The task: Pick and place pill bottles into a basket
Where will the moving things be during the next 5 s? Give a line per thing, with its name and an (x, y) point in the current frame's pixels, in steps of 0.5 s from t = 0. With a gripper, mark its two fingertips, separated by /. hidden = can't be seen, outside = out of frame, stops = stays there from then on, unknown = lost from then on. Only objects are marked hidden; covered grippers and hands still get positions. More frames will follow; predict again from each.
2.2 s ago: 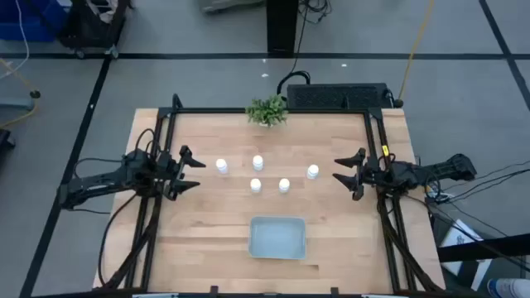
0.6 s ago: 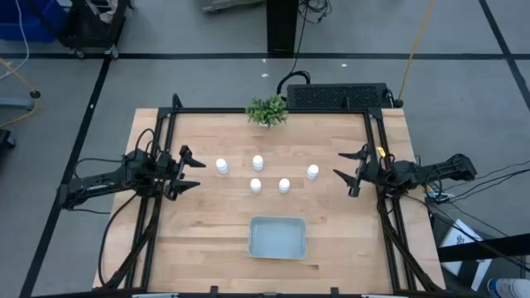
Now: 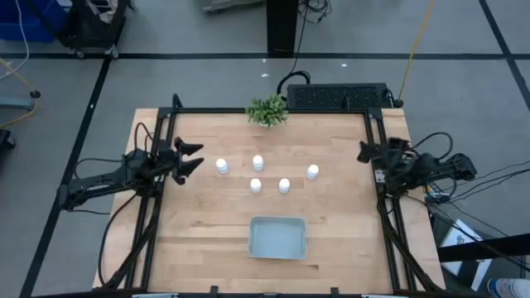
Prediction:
white pill bottle: (312, 171) (312, 171) (312, 171) (312, 171) (312, 171) (312, 171) (312, 171) (312, 171) (312, 171) (312, 171) (306, 180)
robot's left gripper: (204, 147)/(204, 159) (174, 127)/(163, 136) (164, 123)/(145, 131) (207, 114)/(194, 117) (221, 138)/(226, 137) stops
robot's right gripper: (371, 146)/(358, 144) (353, 139)/(345, 136) (311, 141)/(310, 137) (299, 151)/(300, 147) (311, 158)/(319, 153) (317, 168)/(325, 160) (309, 168)/(317, 162) (310, 172)/(319, 166) stops

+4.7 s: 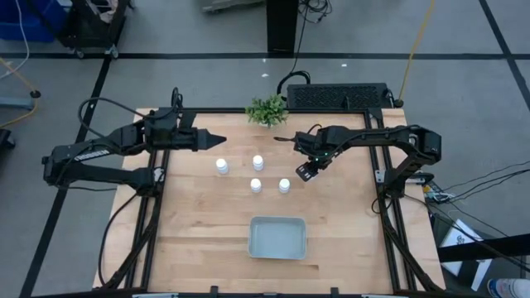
white pill bottle: (312, 171) (302, 186) (291, 201) (281, 215) hidden hidden hidden hidden hidden hidden hidden
robot's left gripper: (221, 138)/(227, 138) (222, 139)/(227, 139) (221, 137)/(227, 138) (221, 138)/(227, 139) (221, 140)/(227, 141) (222, 142)/(227, 144) (222, 143)/(227, 145) (222, 143)/(227, 145) (222, 143)/(227, 145) (222, 143)/(227, 145) (225, 148)/(230, 151)
robot's right gripper: (309, 173)/(315, 168) (311, 175)/(317, 171) (294, 194)/(299, 190) (285, 218)/(289, 212) (299, 236)/(301, 228) (294, 230)/(297, 221) (295, 233)/(297, 224) (295, 234)/(297, 225) (293, 236)/(295, 226) (293, 240)/(297, 226) (284, 234)/(289, 220)

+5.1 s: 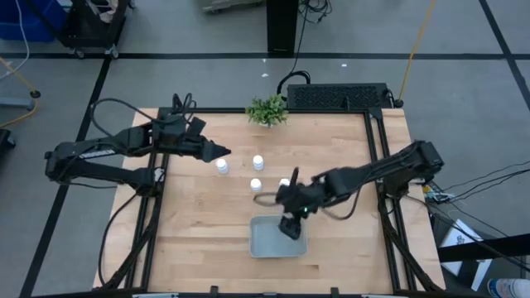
white pill bottle: (222, 166) (222, 166) (222, 166) (222, 166) (222, 166) (222, 166) hidden hidden (228, 175) (236, 170) (253, 194)
robot's left gripper: (226, 149)/(231, 151) (215, 156)/(225, 159) (215, 149)/(226, 155) (214, 152)/(225, 159) (216, 159)/(227, 165) (215, 161)/(226, 167) (218, 163)/(227, 168) (219, 165)/(226, 170) (221, 173)/(227, 177) (229, 166)/(233, 169) (246, 188)/(250, 193)
robot's right gripper: (278, 227)/(282, 213) (278, 181)/(285, 168) (279, 170)/(287, 158) (279, 166)/(288, 154) (279, 165)/(288, 154) (279, 165)/(288, 154) (279, 165)/(288, 154) (279, 163)/(288, 152) (280, 161)/(289, 149) (284, 152)/(293, 141) (307, 118)/(317, 110)

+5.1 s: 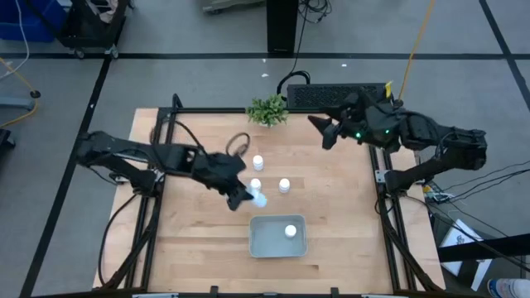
white pill bottle: (256, 197) (266, 225) (273, 246) hidden hidden hidden hidden (272, 243) stops
robot's left gripper: (250, 192)/(253, 199) (260, 219)/(263, 226) (265, 237)/(268, 247) (264, 238)/(268, 248) (264, 234)/(268, 244) (263, 236)/(267, 245) (263, 239)/(267, 249) (263, 241)/(268, 252) (266, 198)/(273, 208) (237, 144)/(244, 154) (225, 139)/(230, 149)
robot's right gripper: (308, 116)/(318, 108) (310, 124)/(319, 115) (303, 146)/(309, 136) (312, 152)/(316, 142) (314, 152)/(315, 144) (314, 152)/(316, 143) (314, 151)/(316, 143) (314, 152)/(315, 143) (308, 160)/(309, 152) (284, 172)/(288, 162) (281, 177)/(289, 167)

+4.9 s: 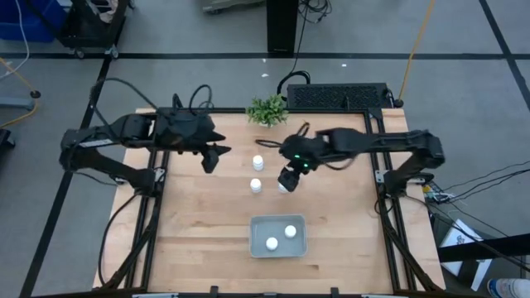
white pill bottle: (284, 185) (284, 185) (284, 185) (284, 185) (284, 185) (284, 185) (285, 189) (287, 197) (290, 205) (296, 222) hidden
robot's left gripper: (226, 138)/(231, 148) (223, 149)/(229, 156) stops
robot's right gripper: (279, 177)/(286, 166) (282, 176)/(290, 169) (282, 181)/(290, 173) (277, 184)/(288, 173) (279, 188)/(290, 177) (278, 190)/(289, 180) (281, 188)/(288, 182) (284, 185)/(289, 180) (291, 200)/(294, 192) (298, 227)/(299, 218) (305, 244)/(304, 234)

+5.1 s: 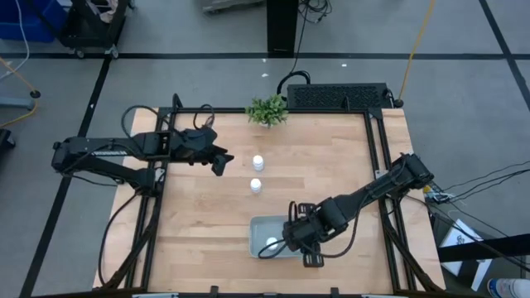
robot's left gripper: (228, 151)/(234, 157) (231, 159)/(237, 165) (231, 159)/(237, 165) (231, 159)/(237, 165) (231, 159)/(237, 165) (231, 159)/(237, 165) (231, 159)/(237, 165) (233, 155)/(240, 160) (243, 168)/(250, 171) (253, 163)/(264, 170) (249, 166)/(260, 175)
robot's right gripper: (302, 247)/(301, 237) (300, 250)/(299, 240) (296, 248)/(296, 238) (296, 247)/(296, 238) (297, 248)/(297, 239) (297, 252)/(297, 241) (299, 255)/(300, 240) (292, 228)/(296, 213) (289, 155)/(301, 147) (291, 143)/(303, 134) (322, 116)/(333, 107)

